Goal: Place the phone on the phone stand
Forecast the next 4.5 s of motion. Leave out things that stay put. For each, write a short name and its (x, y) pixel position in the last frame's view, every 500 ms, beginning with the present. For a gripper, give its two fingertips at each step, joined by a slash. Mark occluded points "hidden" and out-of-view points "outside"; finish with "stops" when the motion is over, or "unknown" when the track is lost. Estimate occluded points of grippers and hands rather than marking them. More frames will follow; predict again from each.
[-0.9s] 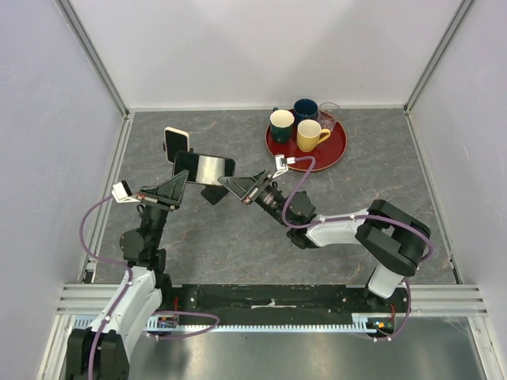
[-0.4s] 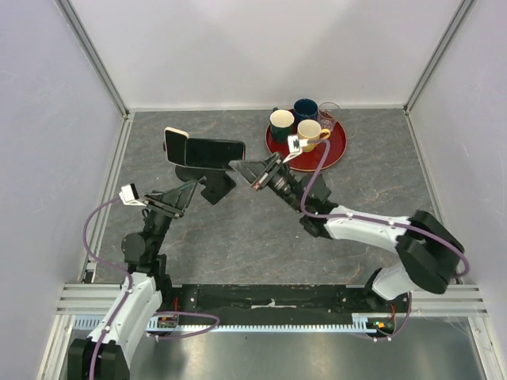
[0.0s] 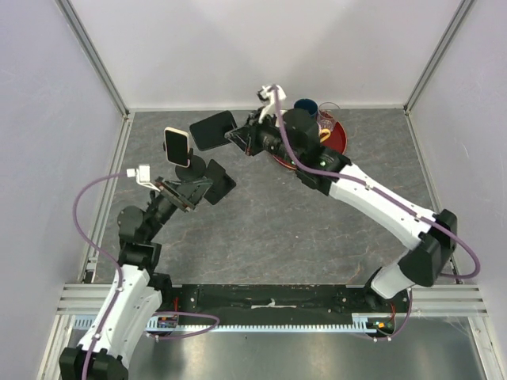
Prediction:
black phone: (213, 131) (217, 146) (217, 159) (215, 166) stops
robot's left gripper: (204, 178)/(210, 179) (168, 155)/(187, 154) (167, 159)/(186, 156) stops
robot's right gripper: (229, 132)/(230, 132) (225, 147)/(226, 146) (224, 156)/(224, 155) (223, 162)/(224, 161) (221, 164)/(222, 163) (219, 162)/(220, 162) (216, 164)/(222, 159) (212, 167)/(231, 154) (242, 166)/(264, 152) unknown

